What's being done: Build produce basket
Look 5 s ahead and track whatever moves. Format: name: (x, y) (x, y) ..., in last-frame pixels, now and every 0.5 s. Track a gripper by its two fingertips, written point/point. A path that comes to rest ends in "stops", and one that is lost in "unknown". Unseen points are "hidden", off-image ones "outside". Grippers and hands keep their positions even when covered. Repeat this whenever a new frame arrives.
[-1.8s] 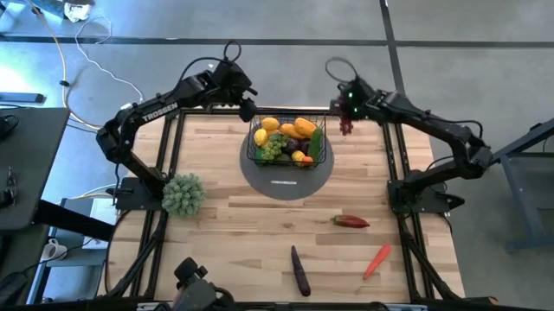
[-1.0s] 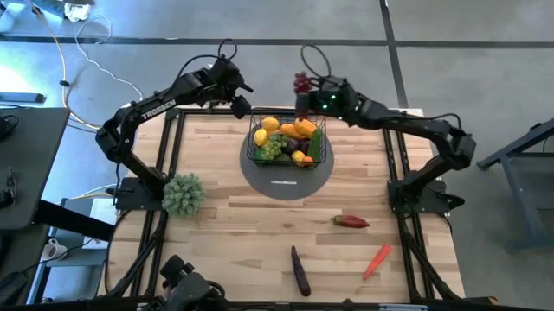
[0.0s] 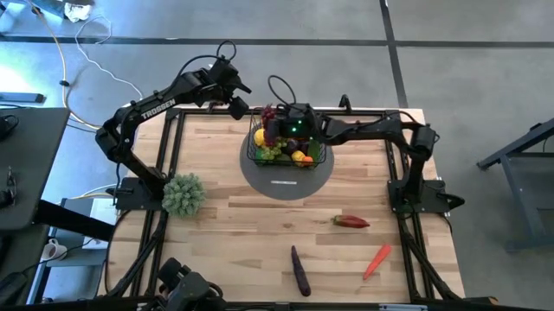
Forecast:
red grape bunch: (268, 124) (266, 132) (265, 137) (270, 143) (273, 146) stops
robot's left gripper: (228, 92)/(238, 102) (228, 93)/(238, 102) (228, 93)/(238, 102) (228, 93)/(238, 102) (230, 96)/(239, 105) (241, 112)/(248, 123) (249, 124)/(255, 138) (257, 144)/(262, 158) (257, 157)/(263, 170) (257, 160)/(263, 173) (257, 163)/(263, 177)
robot's right gripper: (265, 126)/(265, 126) (261, 132)/(264, 132) (261, 135)/(267, 134) (262, 133)/(269, 131) (262, 132)/(271, 131) (277, 131)/(287, 129) (300, 139)/(312, 135) (314, 163)/(324, 155) (338, 190)/(344, 177) (355, 215)/(358, 201) (351, 225)/(352, 212)

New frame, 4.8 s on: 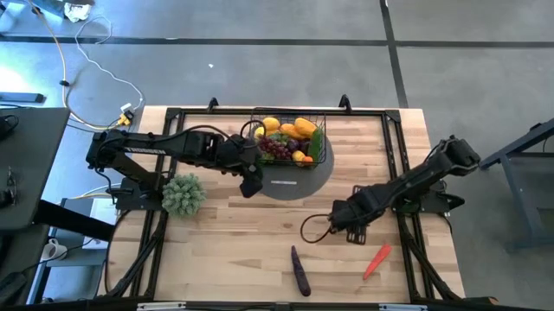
dark red chili pepper: hidden hidden hidden hidden hidden (306, 174) (300, 156) (296, 149) stops
robot's left gripper: (257, 162)/(263, 176) (257, 163)/(263, 176) (257, 163)/(263, 176) (257, 163)/(263, 176) (257, 164)/(263, 178) (258, 164)/(263, 178) (258, 163)/(263, 178) (262, 163)/(267, 177) (262, 165)/(267, 179) (262, 171)/(267, 185) (257, 184)/(259, 200)
robot's right gripper: (353, 226)/(355, 212) (351, 225)/(353, 212) (350, 228)/(353, 216) (348, 227)/(350, 223) (325, 221)/(326, 218) (303, 187)/(305, 184) (299, 147)/(302, 145) (299, 138)/(302, 136) (297, 145)/(302, 142) (296, 145)/(305, 141) (298, 151)/(306, 146)

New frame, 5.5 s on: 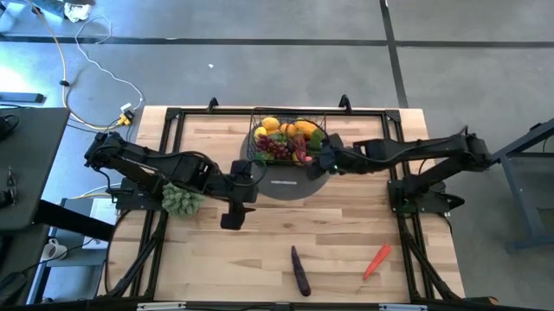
purple carrot: (300, 272) (300, 272) (300, 272) (300, 272) (300, 272) (300, 272) (300, 272) (300, 272) (301, 274) (299, 271) (302, 249)
robot's left gripper: (258, 191)/(256, 208) (271, 202)/(264, 218) (286, 214)/(277, 230) (291, 236)/(280, 250) (294, 255)/(282, 267) (302, 264)/(289, 276) (303, 267)/(291, 277) (304, 260)/(293, 270) (300, 262)/(292, 269) (293, 263)/(290, 265) (293, 245)/(291, 248)
robot's right gripper: (308, 164)/(317, 160) (324, 192)/(334, 191) (334, 213)/(344, 214) (341, 220)/(352, 222) (342, 220)/(353, 221) (341, 222)/(352, 223) (340, 226)/(351, 227) (338, 227)/(349, 228) (337, 228)/(348, 229) (339, 231)/(350, 232) (352, 248)/(363, 246)

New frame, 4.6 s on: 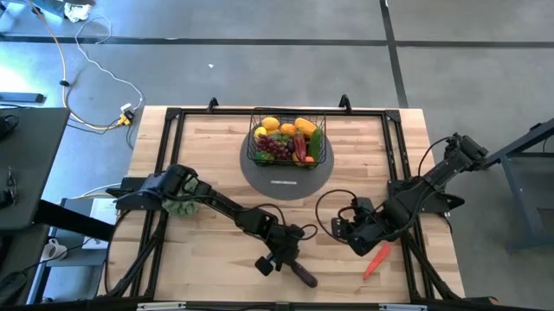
purple carrot: (298, 270) (304, 244) (312, 208) (312, 173) (305, 143) (303, 133) (304, 136) stops
robot's left gripper: (292, 261)/(289, 263) (294, 241)/(292, 243) (302, 209)/(301, 213) (308, 159)/(310, 162) (298, 134)/(301, 135) (299, 140)/(302, 141) (300, 142)/(304, 143) (300, 145)/(307, 148) (300, 140)/(306, 143) (304, 146)/(309, 152) (298, 155)/(302, 163)
robot's right gripper: (340, 233)/(351, 234) (355, 250)/(365, 248) (365, 258)/(375, 252) (372, 261)/(379, 253) (375, 258)/(383, 249) (377, 259)/(381, 247) (380, 261)/(382, 249) (382, 260)/(384, 248) (384, 261)/(381, 248) (381, 269)/(376, 257) (377, 270)/(372, 258)

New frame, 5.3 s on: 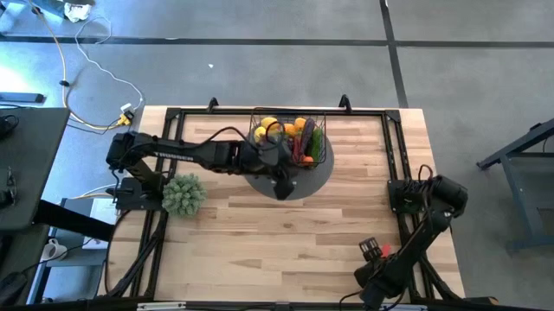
orange carrot: (377, 260) hidden hidden hidden hidden (304, 218) (285, 187) (292, 148) (301, 138) (306, 142) (310, 141)
robot's left gripper: (296, 164)/(300, 172) (294, 172)/(297, 181) (282, 164)/(285, 172) (262, 161)/(265, 170) (248, 170)/(249, 178) (232, 170)/(233, 177) (224, 169)/(224, 177) (218, 168)/(218, 176) (216, 169)/(216, 177) (220, 173)/(220, 180) (221, 177)/(221, 185)
robot's right gripper: (379, 270)/(373, 259) (377, 270)/(374, 263) (372, 265)/(372, 265) (354, 262)/(354, 262) (321, 247)/(321, 247) (293, 219)/(293, 218) (281, 184)/(282, 184) (291, 138)/(291, 138) (303, 129)/(304, 129) (305, 135)/(308, 135) (306, 135)/(314, 134)

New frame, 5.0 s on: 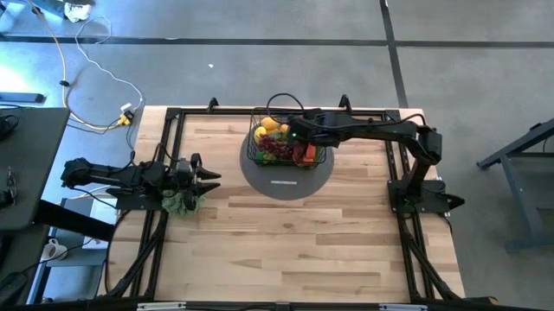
robot's right gripper: (306, 135)/(314, 134) (299, 136)/(307, 132) (313, 134)/(321, 129) (341, 139)/(348, 134) (351, 151)/(356, 145) (344, 170)/(346, 163) (348, 173)/(349, 166) stops

